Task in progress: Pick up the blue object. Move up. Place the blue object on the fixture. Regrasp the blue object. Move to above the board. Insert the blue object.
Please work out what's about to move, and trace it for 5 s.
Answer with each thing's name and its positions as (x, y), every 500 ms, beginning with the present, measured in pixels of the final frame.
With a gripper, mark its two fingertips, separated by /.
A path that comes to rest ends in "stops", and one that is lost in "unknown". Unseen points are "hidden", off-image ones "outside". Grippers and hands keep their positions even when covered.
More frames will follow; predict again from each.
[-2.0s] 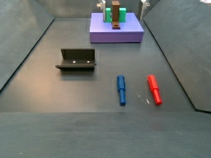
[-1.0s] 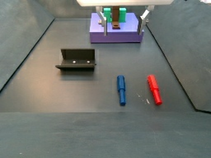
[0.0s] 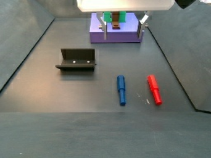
blue peg: (122, 90) (122, 90) (122, 90) (122, 90) (122, 90) (122, 90) (119, 90) (116, 91) (118, 90) (121, 87) (122, 80)
gripper: (105, 37)/(136, 37) (105, 40)/(135, 39) (106, 44)/(136, 43) (104, 58)/(134, 60) (104, 68)/(131, 70) (103, 76)/(129, 77) (107, 80)/(123, 81) (109, 80)/(121, 81) (111, 79)/(122, 79) (113, 79)/(125, 79) (114, 67)/(127, 68)

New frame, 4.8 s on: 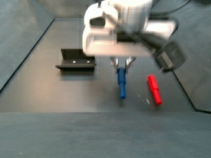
blue peg: (122, 82) (121, 77) (104, 48) (98, 31) (91, 26) (84, 39) (79, 48) (77, 51) stops
gripper: (114, 71)/(126, 72) (113, 66)/(125, 66) (97, 36)/(111, 36) (91, 8)/(105, 8) (87, 12)/(99, 13) (80, 26)/(91, 27) (74, 34)/(84, 35) (72, 40)/(82, 41) (65, 40)/(87, 41) (63, 26)/(86, 27) (62, 25)/(87, 27)

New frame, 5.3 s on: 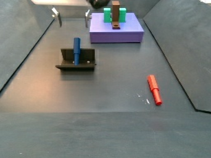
blue peg: (77, 51) (77, 51) (77, 51) (77, 51) (77, 51) (77, 51) (77, 51) (76, 51) (75, 50) (75, 51) (74, 43)
gripper: (60, 24)/(85, 26) (56, 22)/(82, 23) (54, 26)/(79, 26) (58, 31)/(84, 31) (60, 36)/(85, 36) (62, 43)/(85, 43) (63, 47)/(86, 47) (68, 47)/(82, 47) (69, 46)/(79, 47) stops

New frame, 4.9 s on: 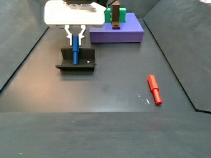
blue peg: (75, 49) (68, 17) hidden hidden hidden hidden hidden hidden hidden hidden hidden
gripper: (70, 45)/(80, 45) (63, 19)/(75, 20) outside outside outside outside outside outside outside outside outside

